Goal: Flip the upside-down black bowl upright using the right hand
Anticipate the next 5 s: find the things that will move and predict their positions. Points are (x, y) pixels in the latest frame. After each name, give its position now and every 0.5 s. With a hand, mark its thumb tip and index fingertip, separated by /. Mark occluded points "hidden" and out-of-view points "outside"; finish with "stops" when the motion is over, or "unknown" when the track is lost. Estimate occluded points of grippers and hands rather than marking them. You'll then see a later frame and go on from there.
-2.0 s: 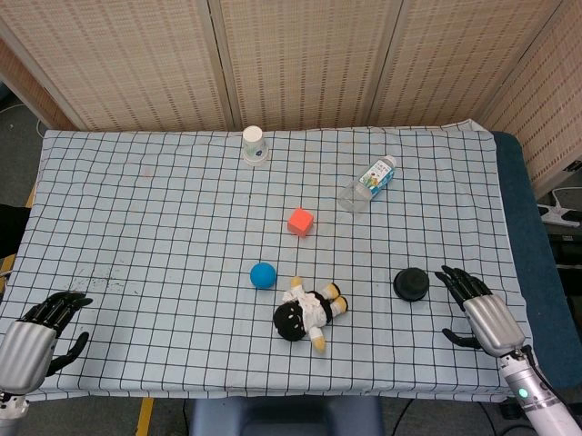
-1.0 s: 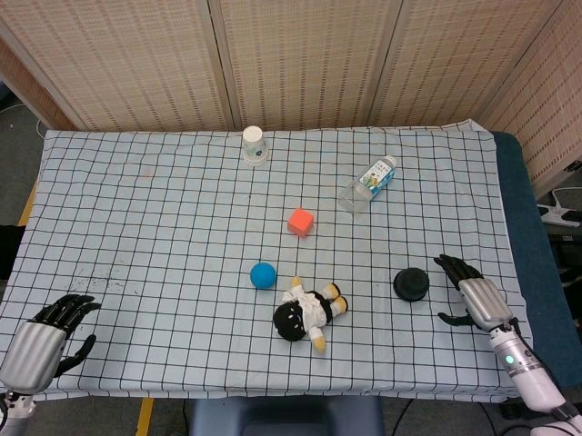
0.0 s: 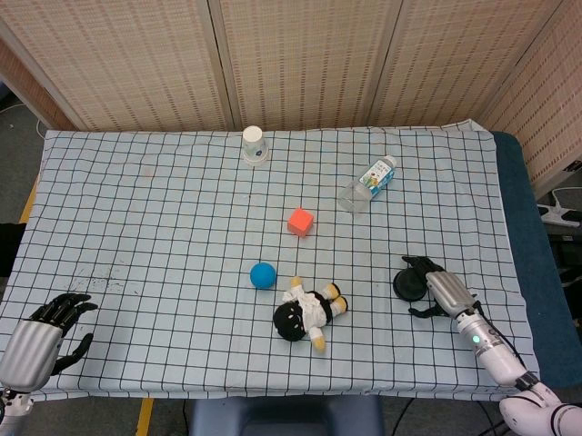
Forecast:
right robot hand: (409, 311)/(403, 258) (408, 307)/(403, 257) (411, 302)/(404, 263) (411, 301)/(404, 265) (415, 303)/(408, 259) (419, 303)/(414, 256) (410, 303)/(406, 263) stops

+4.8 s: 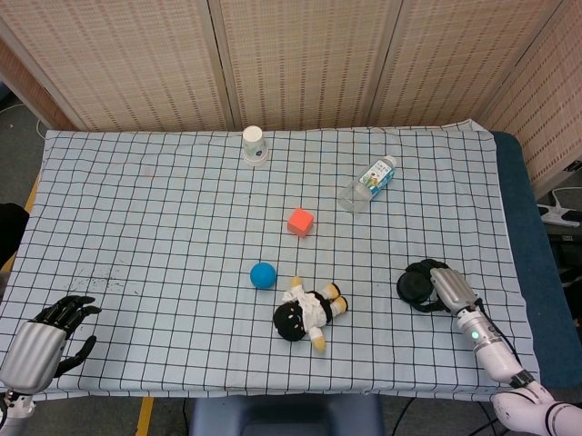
black bowl-shaped dice cup: (415, 286) (404, 282) (411, 282) (408, 281) (405, 280) (408, 281) (401, 281) (382, 292) (392, 294) (413, 289) (416, 287)
black round tray with dice: (414, 287) (401, 283) (410, 283) (406, 281) (402, 281) (406, 282) (401, 282) (382, 292) (391, 295) (412, 290) (415, 289)
right robot hand: (413, 304)/(406, 270) (401, 301)/(394, 264) (409, 301)/(401, 264) (405, 300)/(398, 262) (402, 300)/(395, 261) (406, 300)/(397, 263) (399, 299)/(390, 263) (381, 311)/(370, 274) (391, 313)/(381, 276) (411, 307)/(404, 272) (415, 309)/(408, 266)

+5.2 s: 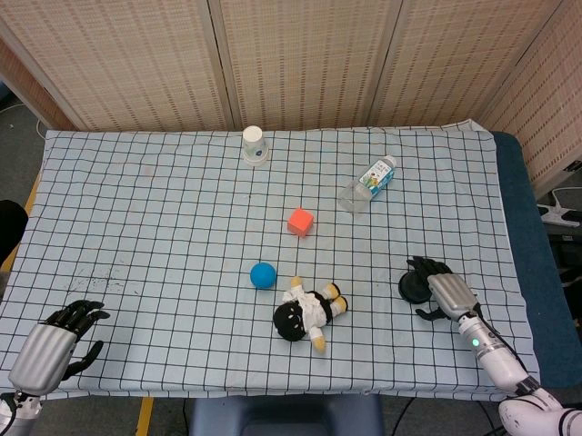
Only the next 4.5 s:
black bowl-shaped dice cup: (416, 286) (416, 286) (416, 286) (417, 285) (419, 283) (417, 280) (460, 276) (463, 285) (453, 285) (442, 283)
right robot hand: (416, 311)/(408, 262) (417, 305)/(411, 255) (412, 302)/(405, 264) (414, 302)/(408, 268) (415, 301)/(408, 268) (414, 295)/(411, 267) (455, 290)/(454, 263) (462, 302)/(456, 264) (462, 297)/(455, 258) (462, 289)/(456, 251)

